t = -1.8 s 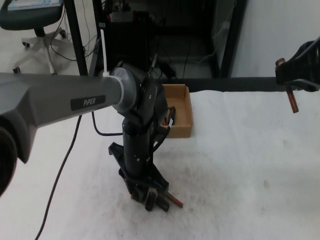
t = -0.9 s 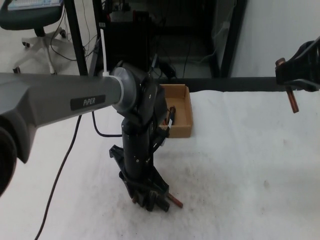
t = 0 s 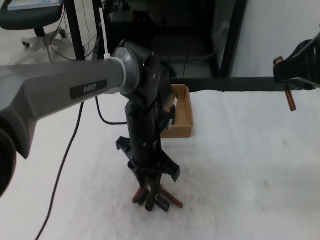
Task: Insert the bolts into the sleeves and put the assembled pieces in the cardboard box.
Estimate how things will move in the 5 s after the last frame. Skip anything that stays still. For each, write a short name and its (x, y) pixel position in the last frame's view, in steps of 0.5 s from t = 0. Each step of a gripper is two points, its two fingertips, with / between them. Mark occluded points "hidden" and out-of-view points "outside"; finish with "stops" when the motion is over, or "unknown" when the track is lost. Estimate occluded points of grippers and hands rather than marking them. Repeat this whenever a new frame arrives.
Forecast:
rusty bolt: (285, 84) (285, 84) (285, 84) (285, 84) (285, 84) (285, 84) (285, 84) (285, 84) (279, 92) (276, 91) (253, 64)
rusty bolt: (170, 196) (170, 196) (170, 196) (170, 196) (170, 196) (170, 196) (170, 196) (170, 196) (170, 196) (178, 187) (180, 185)
rusty bolt: (141, 187) (136, 182) stops
black sleeve: (142, 196) (138, 193) stops
left gripper: (142, 188)/(155, 194) (136, 200)/(150, 207) (136, 200)/(148, 207) (139, 199)/(150, 206) (140, 197)/(151, 205) (141, 199)/(152, 207) (141, 200)/(152, 210) (142, 201)/(152, 211) (143, 199)/(152, 207) (156, 129)/(164, 135) (136, 116)/(146, 127)
right gripper: (283, 67)/(276, 74) (283, 67)/(276, 74) (283, 67)/(276, 74) (283, 67)/(276, 74) (283, 67)/(276, 74) (283, 67)/(276, 74) (283, 67)/(276, 74) (283, 68)/(276, 75) (276, 75)/(270, 83) (274, 72)/(268, 80) (252, 46)/(246, 53)

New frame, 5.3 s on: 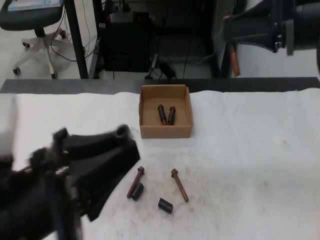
rusty bolt: (232, 44) (174, 23) (146, 67) (142, 49) (143, 55) (141, 61) (128, 70) (124, 56) (125, 59) (126, 68) (130, 63)
black sleeve: (125, 138) (134, 162) (150, 151) (147, 140) (142, 123) (139, 110) (142, 112) (143, 112) (143, 116) (145, 124) (142, 121)
left gripper: (122, 134)/(135, 149) (131, 161)/(144, 177) (149, 149)/(161, 166) (145, 136)/(157, 152) (140, 120)/(153, 134) (136, 108)/(150, 121) (139, 109)/(153, 123) (141, 109)/(155, 123) (141, 115)/(154, 127) (142, 121)/(154, 135) (140, 119)/(153, 132)
right gripper: (231, 23)/(226, 32) (173, 0)/(164, 4) (145, 44)/(134, 55) (142, 28)/(131, 38) (143, 32)/(132, 42) (141, 38)/(131, 47) (128, 46)/(118, 56) (124, 32)/(114, 43) (125, 37)/(114, 47) (125, 46)/(115, 58) (129, 41)/(119, 53)

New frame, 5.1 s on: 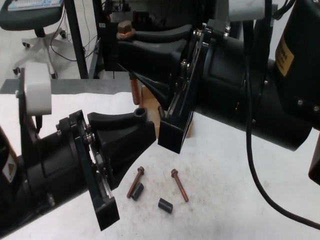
rusty bolt: (131, 62) (131, 66) (134, 83) (139, 116) (133, 135) (138, 111) (158, 92) (166, 100) (166, 107) (165, 112) (165, 116)
black sleeve: (142, 121) (141, 119) (140, 118) (139, 116) (132, 129) (137, 104) (159, 86) (166, 95) (166, 101) (165, 108) (165, 113)
bolt with black sleeve: hidden hidden hidden hidden (171, 117) (171, 117) (171, 117) (171, 117) (172, 117) (176, 119) (178, 119)
left gripper: (139, 118)/(153, 131) (138, 116)/(151, 128) (138, 115)/(151, 128) (136, 113)/(150, 126) (131, 125)/(141, 136) (132, 100)/(143, 108) (154, 84)/(164, 88) (161, 93)/(170, 96) (156, 88)/(168, 91) (140, 42)/(153, 47) (109, 20)/(125, 27)
right gripper: (130, 41)/(120, 52) (130, 43)/(121, 56) (132, 59)/(122, 72) (136, 58)/(116, 83) (147, 29)/(131, 45) (171, 15)/(162, 24) (247, 17)/(237, 26) (299, 33)/(289, 42) (303, 50)/(293, 57) (304, 67)/(295, 74) (288, 98)/(277, 109)

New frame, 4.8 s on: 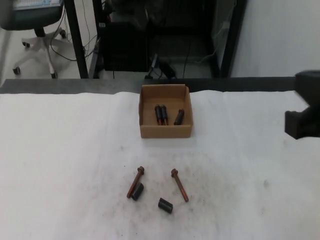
rusty bolt: (180, 185) (180, 185) (180, 185) (180, 185) (180, 185) (180, 185) (180, 185) (180, 185) (185, 157) (226, 130) (291, 115)
left gripper: (130, 15)/(145, 20) (87, 82)/(102, 92) (75, 179)/(91, 190) (75, 201)/(92, 210) (75, 203)/(93, 213) (75, 203)/(93, 213) (75, 203)/(93, 213) (74, 205)/(92, 216) (79, 208)/(99, 220) (108, 200)/(126, 212) (153, 186)/(164, 196)
right gripper: (305, 77)/(296, 84) (256, 123)/(247, 139) (202, 146)/(201, 164) (181, 156)/(184, 171) (182, 171)/(178, 181) (185, 183)/(176, 191) (184, 183)/(176, 190) (183, 181)/(176, 187) (187, 152)/(180, 158) (228, 121)/(220, 127) (291, 101)/(283, 107)

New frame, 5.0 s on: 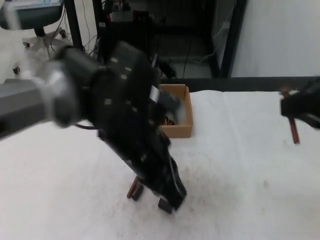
rusty bolt: (291, 115) (313, 144) (312, 165) (307, 181) (306, 184) (304, 187) (304, 188) (303, 188) (303, 191) stops
left gripper: (153, 186)/(164, 196) (167, 201)/(169, 224) (171, 202)/(174, 221) (169, 202)/(172, 220) (168, 203)/(168, 220) (167, 204)/(164, 220) (167, 204)/(163, 217) (171, 198)/(168, 210) (172, 197)/(170, 210) (171, 200)/(168, 212) (169, 201)/(165, 211)
right gripper: (291, 101)/(283, 107) (312, 131)/(304, 137) (311, 151)/(303, 157) (307, 167)/(298, 173) (305, 170)/(297, 176) (304, 172)/(296, 179) (303, 173)/(295, 180) (303, 173)/(294, 180) (302, 176)/(294, 183) stops

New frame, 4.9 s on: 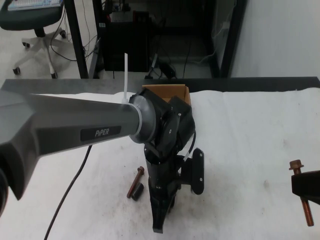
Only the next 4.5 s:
rusty bolt: (303, 193) (307, 190) (312, 61) (282, 17) (246, 5) (224, 28) (214, 35) (206, 37) (202, 37) (200, 40)
black sleeve: (166, 205) hidden hidden hidden (207, 103) (201, 97) (201, 96) (201, 91) (201, 89) (196, 74)
left gripper: (170, 201)/(166, 212) (166, 202)/(159, 209) (170, 136)/(174, 147) (189, 112)/(198, 128) (205, 100)/(217, 118) (198, 93)/(211, 109) (198, 92)/(212, 108) (197, 88)/(212, 104) (197, 86)/(213, 102) (191, 70)/(207, 85)
right gripper: (302, 178)/(294, 185) (306, 175)/(298, 181) (315, 44)/(307, 52) (286, 9)/(277, 13) (251, 1)/(241, 3) (227, 6)/(217, 17) (219, 14)/(208, 26) (211, 16)/(199, 28) (207, 17)/(195, 29) (206, 21)/(194, 34)

